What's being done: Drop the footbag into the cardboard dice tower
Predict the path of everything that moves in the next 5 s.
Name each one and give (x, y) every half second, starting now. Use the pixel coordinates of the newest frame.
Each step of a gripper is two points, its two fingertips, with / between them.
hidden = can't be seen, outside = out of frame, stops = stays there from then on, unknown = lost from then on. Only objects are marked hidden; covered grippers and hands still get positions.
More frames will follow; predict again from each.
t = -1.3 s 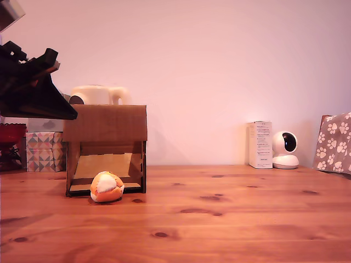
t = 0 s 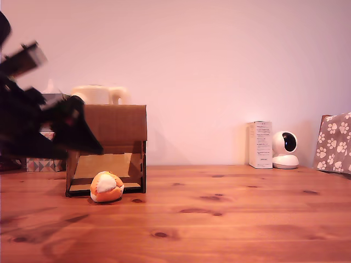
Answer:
orange and white footbag: (107, 187) (107, 187) (107, 187) (103, 181) (97, 172) (94, 140) (94, 74) (103, 44) (115, 72) (114, 98) (112, 172)
gripper: (69, 157)/(102, 150) (80, 168)/(111, 166) (97, 165)/(127, 163) (101, 185)/(123, 185) (104, 188)/(109, 188) (90, 149)/(94, 149) (88, 55)/(92, 53) (104, 51)/(108, 50) (119, 68)/(123, 67) (114, 89)/(121, 88) (106, 78)/(115, 77)

